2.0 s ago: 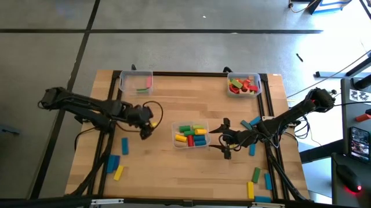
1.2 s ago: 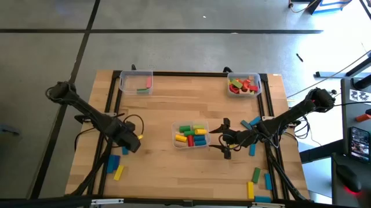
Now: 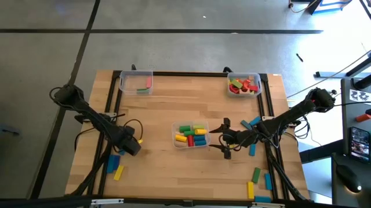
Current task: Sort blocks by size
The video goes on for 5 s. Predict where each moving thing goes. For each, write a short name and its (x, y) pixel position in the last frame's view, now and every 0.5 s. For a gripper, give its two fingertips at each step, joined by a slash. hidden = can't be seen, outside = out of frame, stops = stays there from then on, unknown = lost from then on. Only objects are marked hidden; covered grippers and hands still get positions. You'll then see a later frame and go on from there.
teal block: (123, 147) hidden hidden hidden hidden hidden hidden hidden hidden (143, 83) (143, 83)
robot's left gripper: (122, 145)/(128, 148) (125, 142)/(128, 146) (129, 141)/(131, 145) (137, 134)/(140, 138) (142, 107)/(145, 111) (141, 86)/(145, 89) (142, 79)/(146, 80) (140, 79)/(144, 80) stops

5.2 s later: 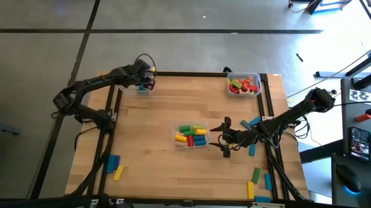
robot's left gripper: (140, 78)/(147, 81) (152, 99)/(157, 105) (152, 123)/(153, 131) (141, 142)/(144, 150) (124, 164)/(128, 171) (118, 171)/(123, 178) (124, 168)/(127, 175) (138, 160)/(140, 168) (139, 154)/(144, 161) stops

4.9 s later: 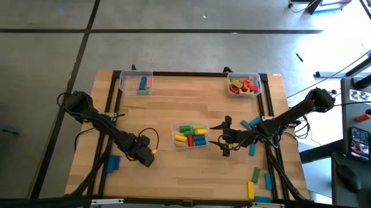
robot's left gripper: (139, 154)/(146, 159) (138, 153)/(145, 158) (140, 153)/(143, 156) (143, 151)/(145, 154) (147, 136)/(149, 138) (145, 99)/(148, 101) (140, 79)/(144, 80) (137, 80)/(141, 81) (135, 81)/(139, 82) (135, 82)/(141, 84) (138, 83)/(145, 86)

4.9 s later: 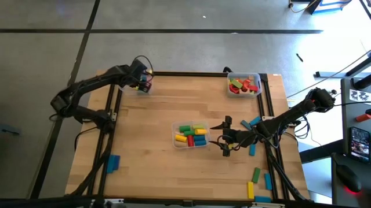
robot's left gripper: (135, 81)/(142, 85) (148, 103)/(152, 109) (142, 128)/(145, 136) (131, 146)/(133, 154) (120, 159)/(120, 164) (116, 164)/(116, 164) (117, 163)/(117, 163) (125, 163)/(125, 163) (132, 162)/(132, 162) (128, 155)/(131, 158) (128, 154)/(135, 160)

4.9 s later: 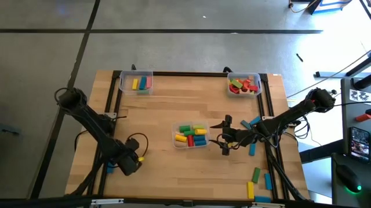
robot's left gripper: (128, 154)/(135, 160) (129, 154)/(135, 160) (133, 154)/(137, 159) (136, 155)/(138, 158) (148, 136)/(150, 139) (146, 102)/(149, 104) (141, 79)/(145, 81) (137, 77)/(143, 79) (153, 88)/(158, 93) (162, 121)/(162, 129) (153, 140)/(152, 146)

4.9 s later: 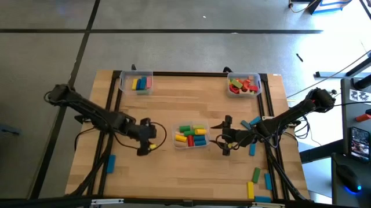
robot's left gripper: (156, 137)/(155, 144) (134, 154)/(134, 156) (114, 163)/(114, 163) (111, 161)/(111, 161) (127, 158)/(127, 158) (145, 158)/(145, 158) (140, 154)/(143, 159) (136, 154)/(142, 161) (137, 154)/(142, 161) (137, 153)/(140, 158) (141, 151)/(143, 155)

